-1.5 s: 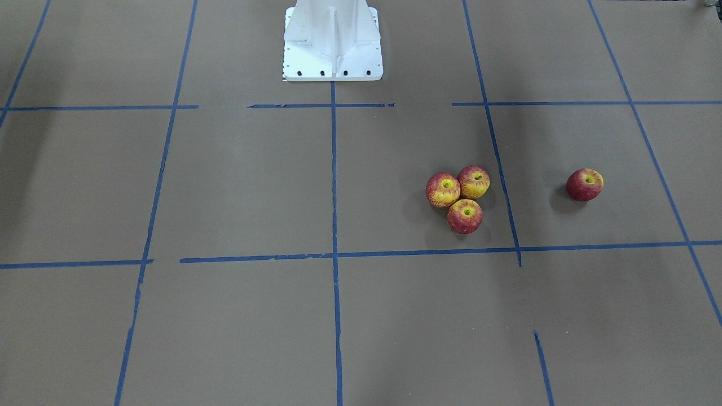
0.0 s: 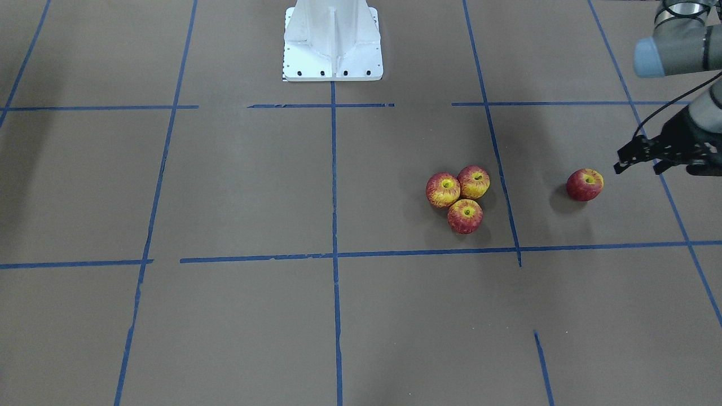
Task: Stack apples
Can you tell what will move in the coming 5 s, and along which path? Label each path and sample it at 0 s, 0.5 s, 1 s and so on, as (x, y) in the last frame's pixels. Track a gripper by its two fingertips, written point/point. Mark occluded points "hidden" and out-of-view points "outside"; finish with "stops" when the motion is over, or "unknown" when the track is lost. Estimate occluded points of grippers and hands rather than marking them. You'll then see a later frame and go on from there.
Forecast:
red apple: (584, 185) (584, 185) (584, 184) (583, 184) (582, 183) (529, 178) (483, 175) (473, 176) (470, 178) stops
robot's left gripper: (655, 171)/(618, 170) (609, 174)/(574, 178) (605, 179)/(568, 184) (602, 185)/(567, 191) (596, 188)/(569, 192) (557, 174)/(529, 177) (480, 179)/(453, 182) (478, 179)/(452, 183) (482, 182)/(455, 187) stops

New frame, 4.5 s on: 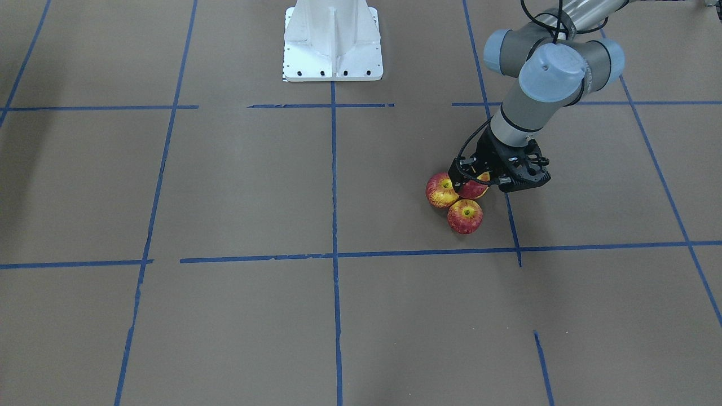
robot's left gripper: (484, 185)/(456, 190) (486, 186)/(455, 191) (497, 186)/(460, 191) (599, 183)/(553, 183) outside/(701, 160) outside outside stops

